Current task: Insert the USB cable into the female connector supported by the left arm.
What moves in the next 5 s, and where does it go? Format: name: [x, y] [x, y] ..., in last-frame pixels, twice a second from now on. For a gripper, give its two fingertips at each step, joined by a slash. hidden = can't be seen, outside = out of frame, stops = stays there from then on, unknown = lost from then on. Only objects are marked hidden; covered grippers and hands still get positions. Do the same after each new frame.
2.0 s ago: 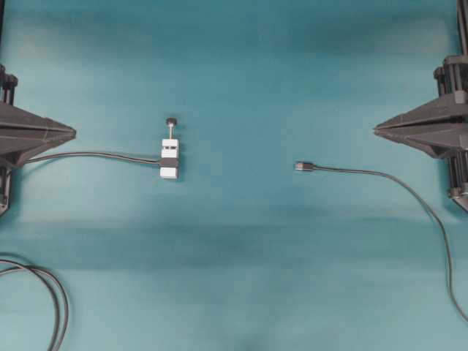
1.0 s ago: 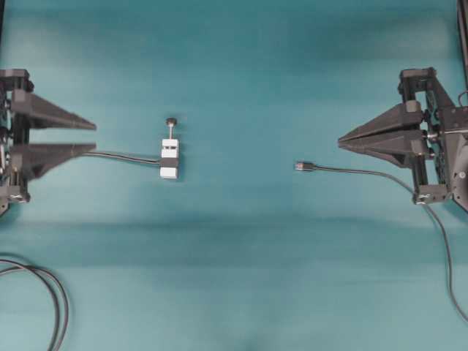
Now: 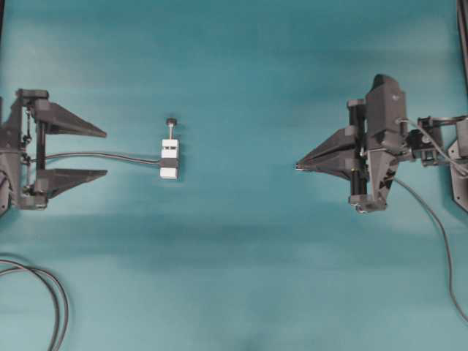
black USB cable plug: [305, 167] [305, 167] [305, 167] [305, 167] [305, 167] [305, 167] [305, 166] [306, 165] [305, 165] [304, 165] [287, 161]
robot's left gripper: [105, 130]/[103, 179] [104, 131]/[103, 179] [108, 132]/[107, 179] [111, 138]/[109, 186] [111, 139]/[108, 186] [110, 141]/[107, 188] [110, 141]/[107, 188] [111, 141]/[108, 188] [112, 142]/[109, 188] [113, 141]/[110, 188] [128, 141]/[126, 187]
robot's right gripper: [303, 162]/[303, 158] [309, 166]/[309, 163] [312, 181]/[316, 153] [302, 178]/[306, 153] [302, 174]/[307, 149] [305, 175]/[310, 151] [304, 174]/[308, 153] [312, 172]/[315, 160] [311, 174]/[313, 162] [309, 177]/[311, 165] [283, 164]/[284, 151]

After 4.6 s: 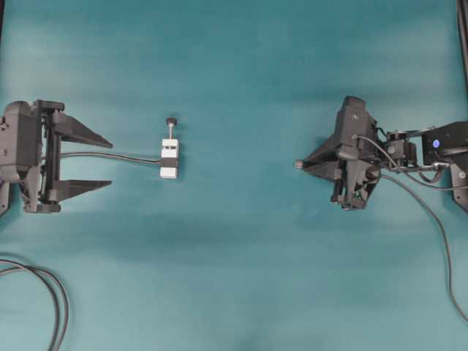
black USB cable plug: [304, 165] [283, 160] [260, 156] [234, 159] [221, 162] [212, 162] hidden hidden hidden hidden hidden
robot's left gripper: [113, 141]/[110, 188] [131, 142]/[129, 188] [140, 139]/[140, 183] [148, 137]/[149, 178] [158, 129]/[160, 170] [161, 132]/[163, 169] [162, 133]/[164, 169] [163, 135]/[164, 171] [167, 135]/[169, 171] [173, 136]/[174, 172] [175, 135]/[176, 171]
robot's right gripper: [306, 176]/[308, 164] [279, 161]/[280, 148] [264, 159]/[265, 146] [235, 163]/[236, 150] [218, 165]/[219, 151] [210, 166]/[211, 153] [196, 167]/[197, 154] [194, 168]/[194, 155] [191, 167]/[192, 154] [191, 163]/[192, 150] [191, 163]/[192, 150]

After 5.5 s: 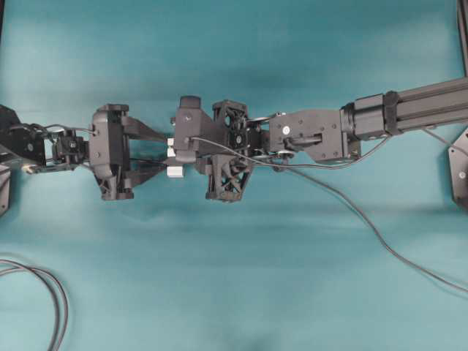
white clamp with female USB connector: [175, 154] [175, 154] [175, 154] [175, 154] [176, 154] [176, 154] [178, 154] [181, 154] [184, 154] [186, 155] [189, 155]
robot's left gripper: [174, 135]/[176, 172] [175, 135]/[176, 171] [175, 135]/[176, 172] [174, 135]/[176, 171] [175, 135]/[176, 172] [178, 138]/[178, 174] [181, 139]/[181, 175] [187, 138]/[187, 174] [188, 138]/[188, 174] [189, 137]/[189, 174] [162, 139]/[162, 177]
robot's right gripper: [192, 164]/[193, 151] [190, 164]/[191, 151] [190, 168]/[191, 155] [189, 168]/[190, 155] [189, 167]/[190, 155] [186, 168]/[187, 155] [184, 169]/[185, 156] [184, 168]/[184, 155] [188, 168]/[188, 156] [191, 184]/[192, 155] [226, 181]/[227, 151]

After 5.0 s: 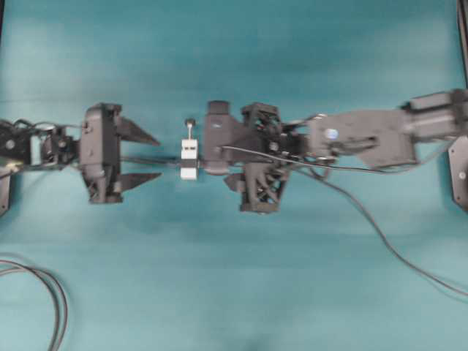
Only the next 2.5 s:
robot's left gripper: [164, 139]/[164, 177] [129, 133]/[129, 174] [82, 121]/[83, 166] [71, 124]/[71, 167] [70, 126]/[69, 169] [70, 134]/[70, 175]
robot's right gripper: [223, 181]/[224, 152] [265, 169]/[267, 136] [325, 159]/[323, 123] [353, 156]/[350, 121] [380, 164]/[377, 131] [394, 168]/[393, 135]

